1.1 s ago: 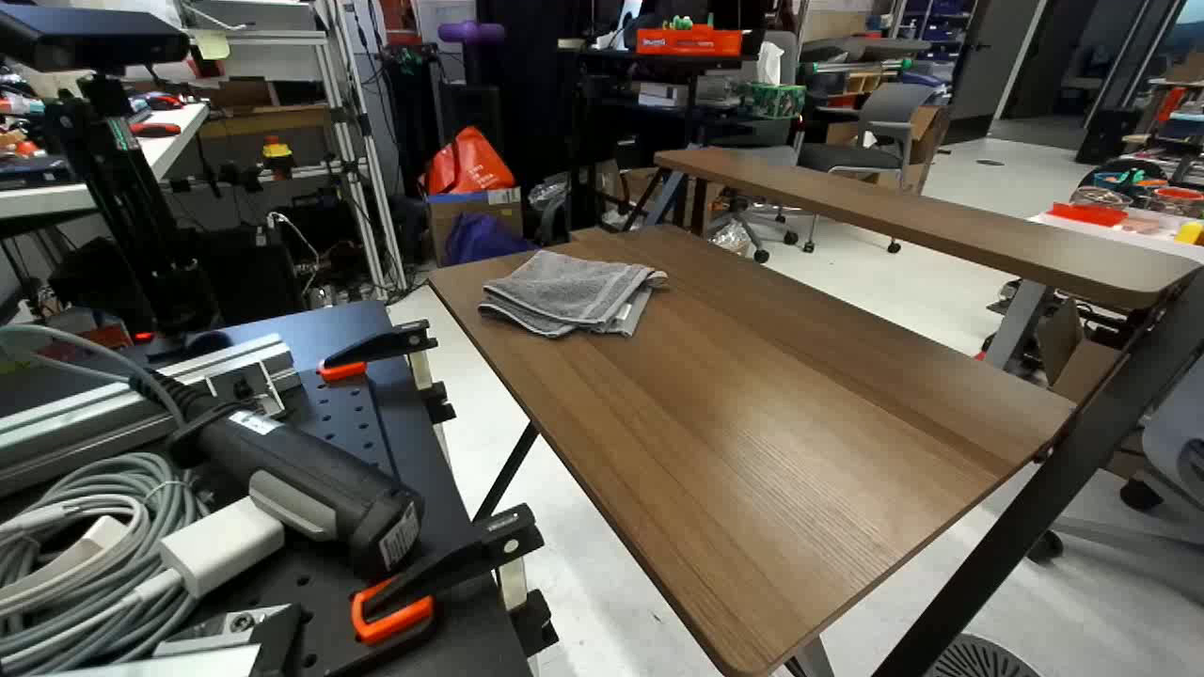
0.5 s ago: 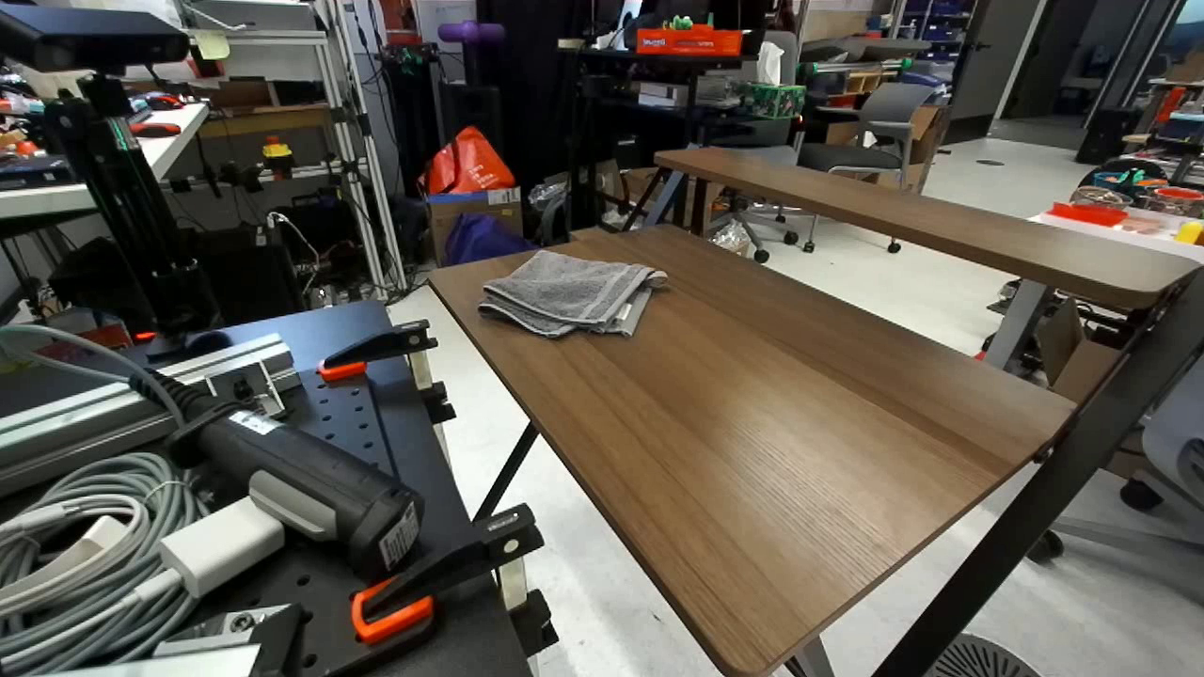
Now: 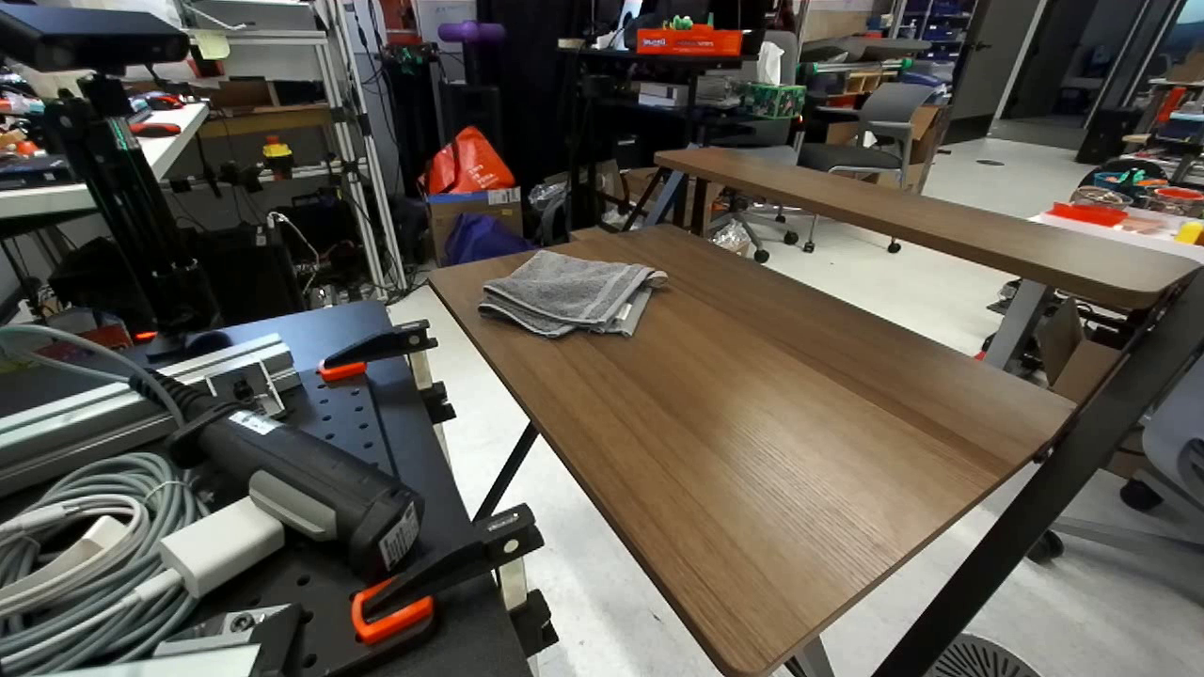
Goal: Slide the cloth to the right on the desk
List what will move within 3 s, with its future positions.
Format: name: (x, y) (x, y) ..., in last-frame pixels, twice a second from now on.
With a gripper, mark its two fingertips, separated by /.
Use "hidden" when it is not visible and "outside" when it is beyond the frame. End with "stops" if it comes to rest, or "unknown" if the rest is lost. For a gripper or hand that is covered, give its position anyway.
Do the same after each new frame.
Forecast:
gray folded cloth: (572, 293) (572, 293) (572, 293) (572, 294) (578, 296) (585, 299) (639, 332)
gripper: outside (448, 138)/(459, 130) (482, 236)/(494, 219) (525, 261)/(534, 243) (557, 281)/(565, 263) (585, 303)/(594, 284) (628, 334)/(643, 311)

